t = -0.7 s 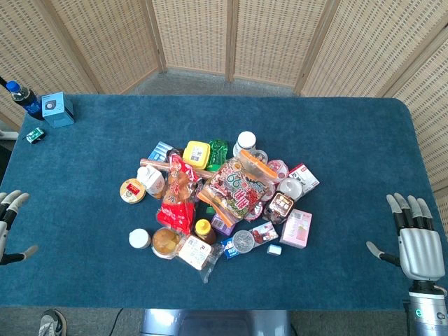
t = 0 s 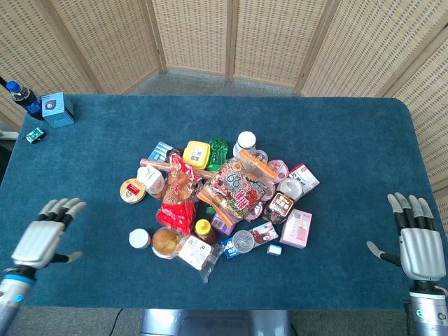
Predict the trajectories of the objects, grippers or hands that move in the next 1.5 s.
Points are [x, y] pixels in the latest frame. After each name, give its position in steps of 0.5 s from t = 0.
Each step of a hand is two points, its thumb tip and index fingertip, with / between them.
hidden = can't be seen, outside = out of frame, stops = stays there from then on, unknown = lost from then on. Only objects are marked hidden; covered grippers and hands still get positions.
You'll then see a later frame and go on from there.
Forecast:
left robot hand: [81, 254]/[85, 204] [125, 253]/[136, 207] [141, 253]/[152, 214] [146, 253]/[155, 223]

